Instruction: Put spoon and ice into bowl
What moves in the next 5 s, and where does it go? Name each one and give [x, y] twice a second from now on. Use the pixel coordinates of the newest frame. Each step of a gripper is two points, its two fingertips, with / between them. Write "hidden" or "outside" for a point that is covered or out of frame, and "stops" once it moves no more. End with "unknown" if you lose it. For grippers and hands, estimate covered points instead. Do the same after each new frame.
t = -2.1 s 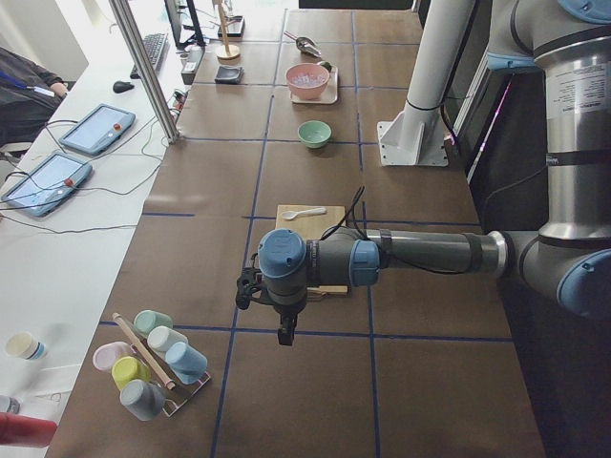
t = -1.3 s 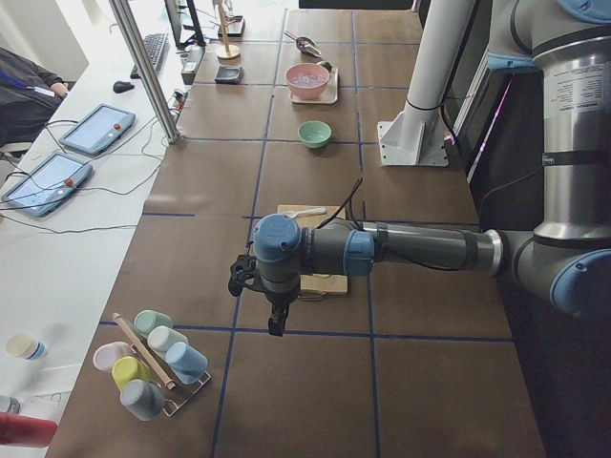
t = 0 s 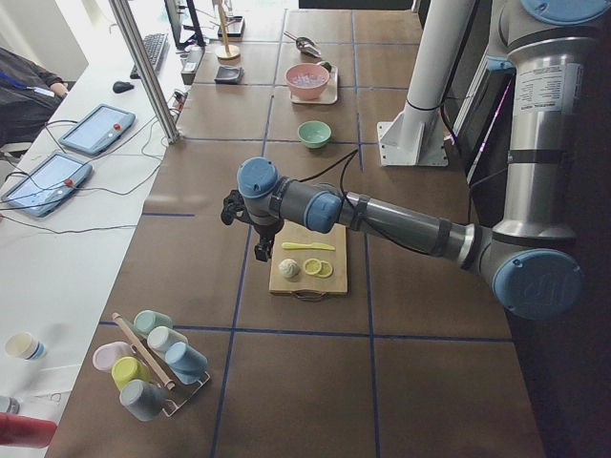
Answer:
white plastic spoon: hidden [303, 213] [303, 213] [303, 213] [303, 213] [303, 213] [303, 213] [303, 213] [302, 208] [301, 200] [301, 189]
robot's left gripper: [269, 257]/[279, 228] [287, 225]/[287, 201] [303, 213]/[300, 192] [308, 214]/[306, 195] [308, 218]/[306, 200] [307, 220]/[305, 204] [307, 220]/[305, 208] [307, 221]/[306, 210] [307, 218]/[306, 213] [307, 213]/[307, 209] [302, 189]/[302, 186]

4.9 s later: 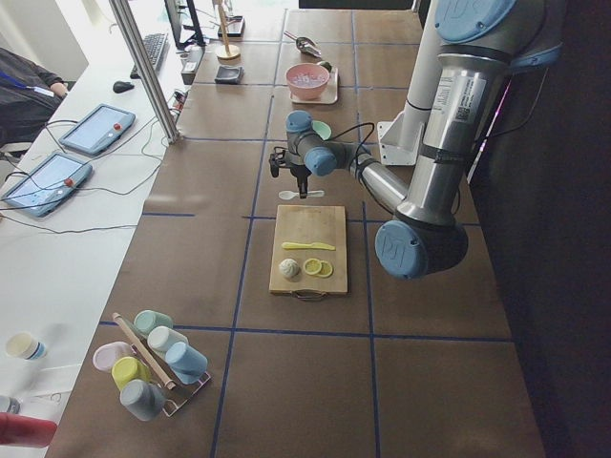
white plastic spoon: [300, 195] [304, 166] [308, 145] [313, 142] [317, 140] stops
robot's left gripper: [304, 196]/[303, 193] [305, 163]/[306, 160] [313, 144]/[314, 142] [324, 137]/[326, 135] [323, 135]/[325, 133] [315, 137]/[325, 125] [295, 144]/[307, 130] [258, 185]/[274, 169] [245, 250]/[256, 224] [272, 313]/[280, 281] [276, 319]/[284, 286]
robot's right gripper: outside outside outside outside outside outside outside outside outside [308, 6]/outside [300, 27]/[297, 19]

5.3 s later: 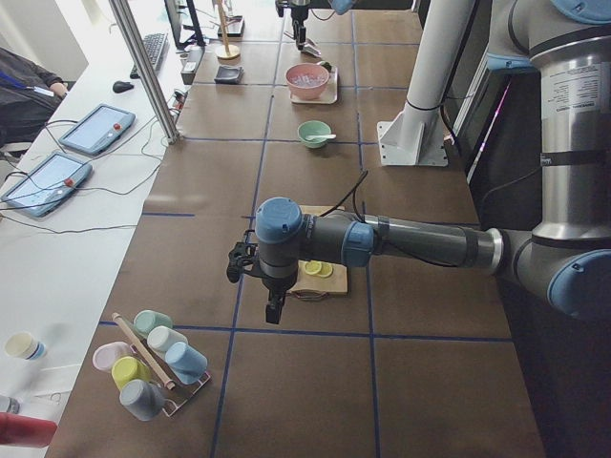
clear ice cube: [305, 81] [305, 81] [305, 81] [305, 81] [305, 81] [305, 81] [306, 84] [309, 111] [310, 126] [310, 132] [310, 135]
robot's right gripper: [300, 48]/[296, 38] [307, 73]/[301, 62] [310, 82]/[305, 72] [310, 83]/[306, 75] [308, 81]/[307, 78] [306, 79]/[305, 76] [305, 86]/[305, 83] [309, 110]/[310, 106] [310, 130]/[312, 126] [311, 133]/[314, 129] [311, 135]/[314, 129]

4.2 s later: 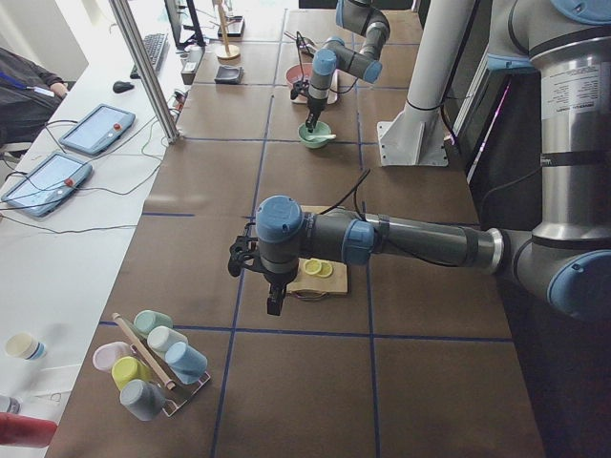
robot's left gripper: [277, 309]/[285, 276] [278, 309]/[285, 276] [278, 310]/[286, 277] [279, 312]/[286, 279] [282, 314]/[289, 281] [286, 318]/[293, 284] [287, 320]/[293, 286] [287, 319]/[294, 286] [299, 330]/[304, 295] [302, 332]/[306, 297] [304, 334]/[308, 299]
robot's right gripper: [310, 132]/[312, 128] [312, 134]/[314, 129] [309, 136]/[314, 128] [294, 121]/[301, 108] [279, 72]/[282, 60] [276, 33]/[275, 22] [295, 14]/[290, 4] outside [330, 1]/outside stops

